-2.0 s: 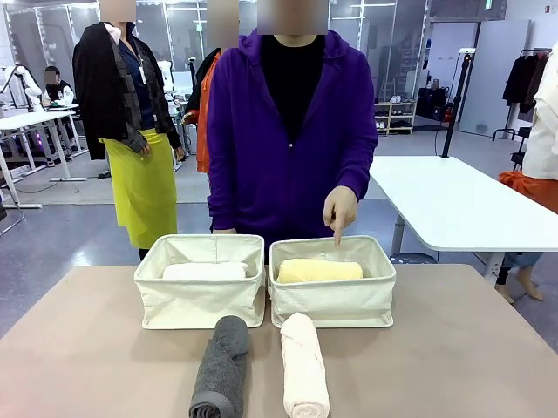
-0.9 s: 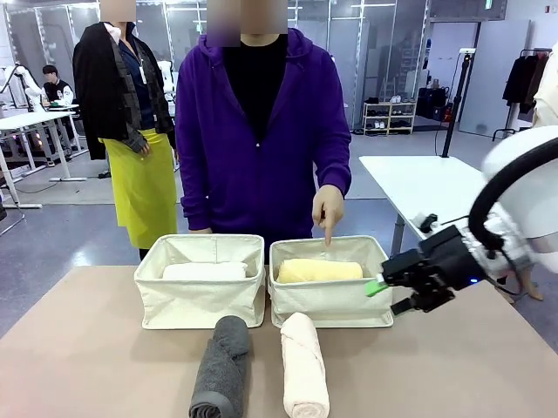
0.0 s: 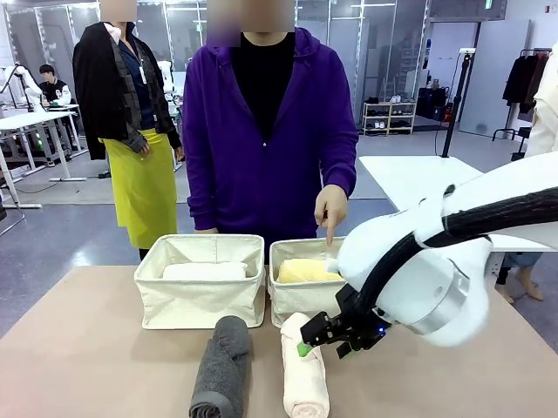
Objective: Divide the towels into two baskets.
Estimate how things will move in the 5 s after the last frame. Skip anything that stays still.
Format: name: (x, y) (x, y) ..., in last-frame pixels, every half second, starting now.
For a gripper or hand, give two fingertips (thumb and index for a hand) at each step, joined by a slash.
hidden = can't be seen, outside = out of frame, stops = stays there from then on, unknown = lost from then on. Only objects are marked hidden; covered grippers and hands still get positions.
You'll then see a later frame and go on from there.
pale pink rolled towel: (303, 367) (303, 367) (303, 368) (299, 368) (302, 367) (323, 328) (333, 314) (330, 280) (326, 245) (328, 251) (327, 280)
robot's right gripper: (338, 356)/(302, 352) (320, 357)/(284, 352) (312, 365)/(282, 363) (303, 367)/(287, 367) (305, 363)/(291, 364) (325, 322)/(315, 330) (332, 303)/(324, 314) (329, 279)/(325, 291) (324, 233)/(326, 245) (325, 241)/(328, 253) (326, 235)/(335, 263)

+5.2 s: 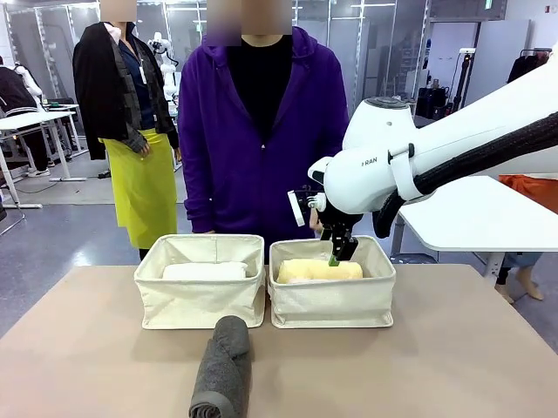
hand on the right: (313, 228)/(323, 246) (319, 245)/(328, 261) (322, 254)/(330, 271) (325, 255)/(333, 273) (327, 256)/(335, 274) (328, 257)/(336, 274) (328, 256)/(336, 273) (330, 241)/(334, 256) (328, 205)/(327, 216) (324, 222)/(335, 244) (326, 222)/(336, 245)
hand on the left: (214, 257)/(207, 274) (217, 257)/(209, 274) (220, 257)/(212, 274) (223, 257)/(215, 274) (224, 257)/(216, 274) (223, 256)/(215, 273) (225, 256)/(217, 273) (236, 255)/(229, 272) (247, 253)/(240, 271) (245, 252)/(237, 270) (237, 252)/(229, 269)
robot's right gripper: (326, 238)/(333, 262) (326, 231)/(334, 260) (324, 233)/(332, 262) (324, 233)/(332, 262) (332, 222)/(333, 249) (429, 245)/(424, 255) (530, 279)/(529, 259) outside stops

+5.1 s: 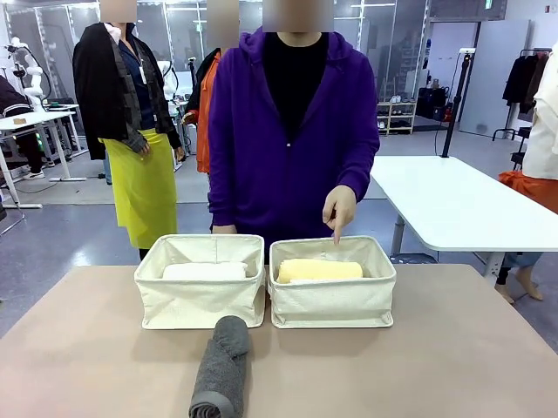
hand on the left: (235, 252)/(228, 269) (223, 252)/(215, 269) stops
robot's left gripper: outside (80, 316)/(84, 331) (152, 311)/(132, 323) (200, 329)/(168, 340) (211, 334)/(177, 344) (220, 335)/(184, 347) (235, 350)/(194, 362) (246, 358)/(204, 369) (247, 369)/(209, 378) (241, 374)/(221, 379) (240, 372)/(221, 373)

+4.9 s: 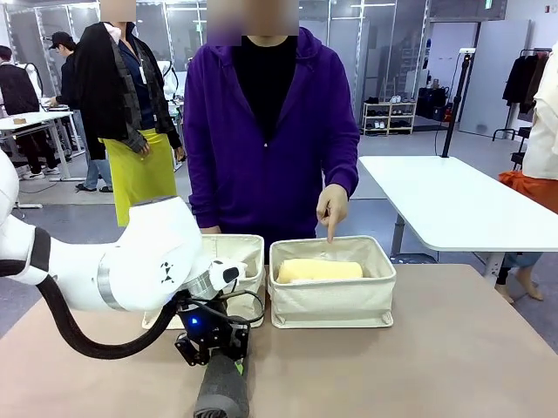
dark gray rolled towel: (225, 374) (221, 351) (222, 339) (235, 322) (279, 272) (303, 236) (321, 235) (325, 244) (326, 248) (325, 258) (326, 262)
hand on the right: (320, 219)/(330, 243) (319, 219)/(327, 243) (316, 219)/(325, 243) (317, 220)/(325, 243) (318, 220)/(327, 243) (318, 220)/(327, 243) (315, 221)/(324, 244) (310, 229)/(318, 249) (310, 252)/(318, 269) stops
robot's left gripper: (240, 373)/(222, 376) (236, 346)/(217, 343) (237, 343)/(218, 340) (241, 328)/(228, 316) (282, 277)/(282, 260) (299, 240)/(302, 225) (321, 240)/(322, 226) (322, 250)/(322, 235) (324, 259)/(323, 229) stops

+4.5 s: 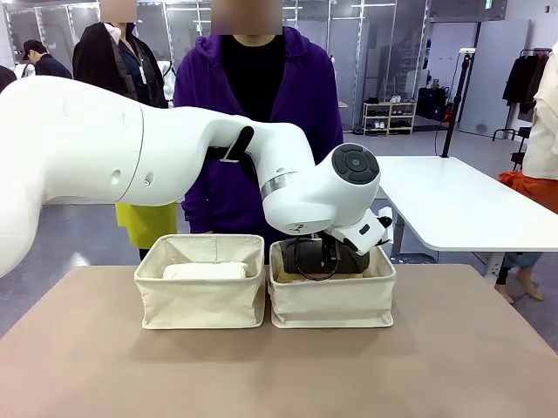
robot's left gripper: (326, 260)/(326, 227) (327, 260)/(326, 226) (327, 261)/(326, 226) (327, 261)/(326, 226) (334, 258)/(325, 225) (331, 261)/(314, 234) (331, 261)/(314, 234) (331, 263)/(312, 238) (322, 239)/(294, 232) (213, 218)/(185, 237) (47, 208)/(33, 246)

